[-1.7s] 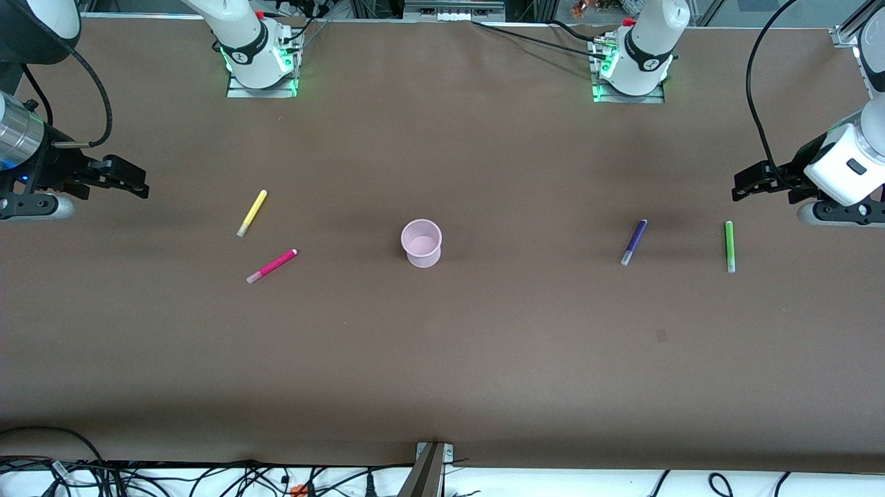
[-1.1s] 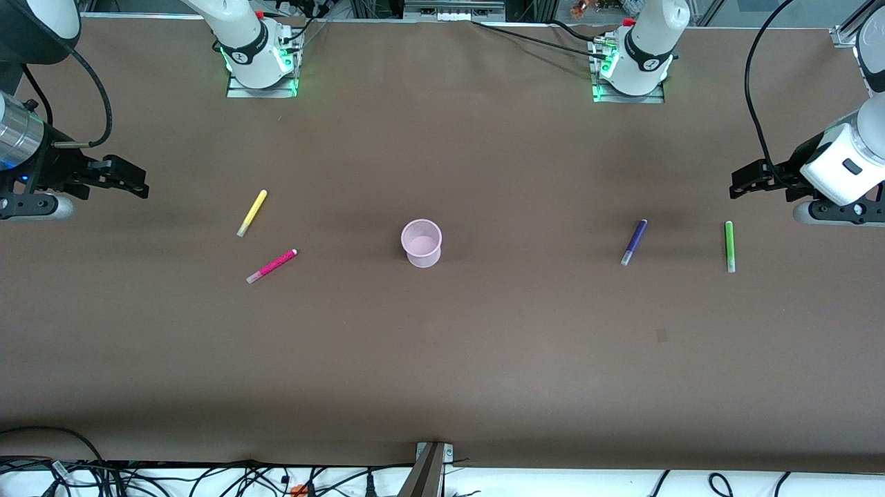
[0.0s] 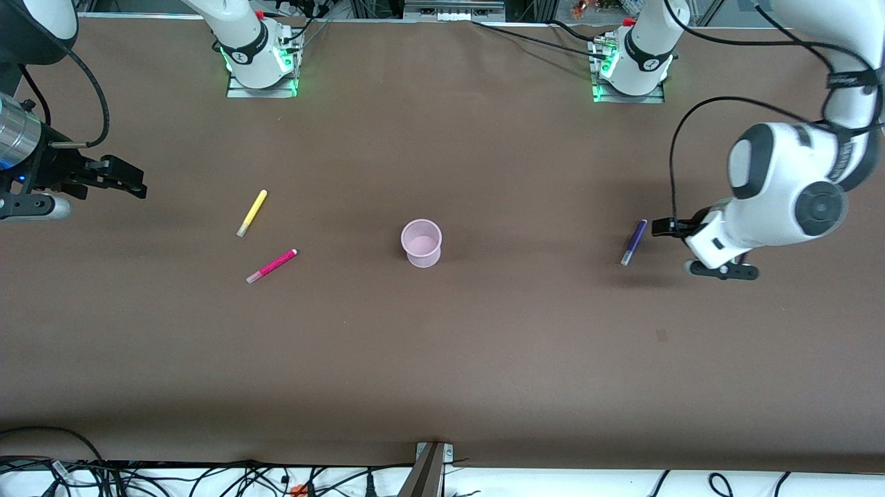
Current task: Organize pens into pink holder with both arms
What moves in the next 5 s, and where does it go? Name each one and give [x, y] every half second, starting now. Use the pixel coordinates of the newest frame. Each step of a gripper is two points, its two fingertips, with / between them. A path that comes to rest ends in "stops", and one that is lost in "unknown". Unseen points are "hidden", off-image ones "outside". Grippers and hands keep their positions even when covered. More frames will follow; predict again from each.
purple pen: [633, 242] [633, 242] [633, 242] [636, 241] [641, 240] [633, 231] [562, 203] [466, 208] [421, 221] [415, 222] [414, 220]
robot's left gripper: [656, 232]/[696, 236] [638, 223]/[673, 230] [631, 228]/[659, 235] [626, 231]/[648, 237] [634, 235]/[640, 237] [642, 215]/[649, 217] [557, 187]/[564, 188] [460, 197]/[468, 197] [416, 210]/[424, 209] stops
robot's right gripper: [88, 194]/[142, 194] [88, 194]/[142, 194] [88, 194]/[142, 194] [88, 194]/[142, 194] [88, 194]/[142, 194] [76, 194]/[129, 196] [70, 203]/[124, 204] [71, 206]/[125, 207] [81, 212]/[134, 210] [89, 214]/[142, 211] [93, 215]/[145, 213]

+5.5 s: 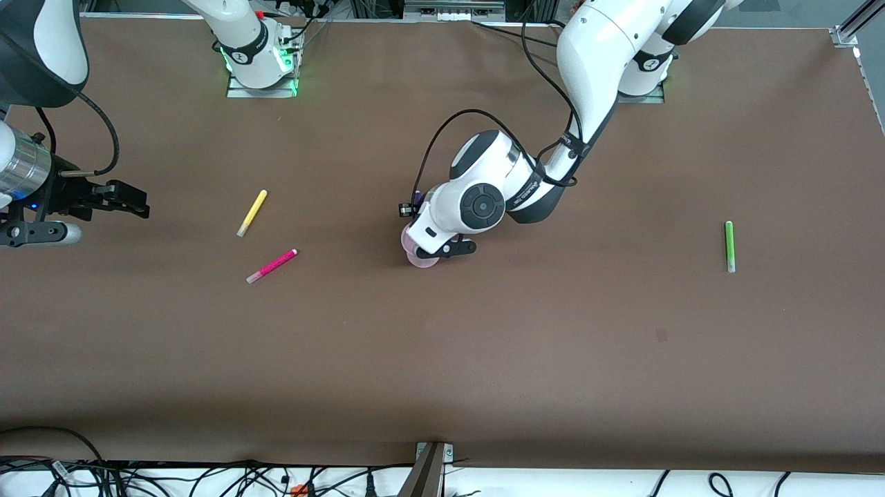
purple pen: [415, 220] [415, 220] [415, 221] [417, 236] stops
pink pen: [272, 266] [272, 266] [272, 266] [272, 266] [272, 266] [272, 266] [272, 266] [275, 266] [294, 262] [352, 240] [424, 238]
robot's left gripper: [415, 209]/[422, 208] [414, 208]/[421, 208] [413, 208]/[423, 208] [407, 211]/[431, 209] [445, 228]/[485, 220] [586, 231]/[634, 221] [697, 242]/[747, 238] [700, 228]/[748, 226] [723, 231]/[772, 228] [743, 237]/[791, 231] [742, 238]/[791, 234]
robot's right gripper: [93, 215]/[145, 213] [94, 216]/[146, 213] [100, 217]/[151, 214] [171, 241]/[216, 244] [216, 257]/[254, 268] [263, 260]/[287, 283] [275, 246]/[294, 265] [290, 250]/[294, 254] [305, 243]/[309, 248] [366, 221]/[369, 227] [449, 217]/[451, 223]

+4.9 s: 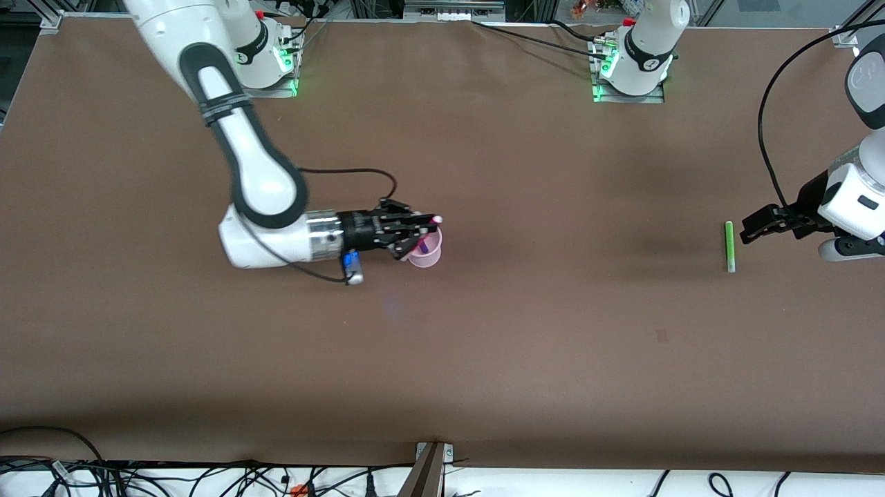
robot's left gripper: [745, 239]/[793, 233] [731, 210]/[783, 213] [735, 211]/[788, 214] [734, 210]/[786, 213] [729, 209]/[781, 213] stops
robot's right gripper: [433, 219]/[435, 225] [453, 220]/[456, 227] [443, 222]/[448, 236] [390, 227]/[403, 252] [253, 216]/[287, 229] [125, 184]/[175, 184] stops

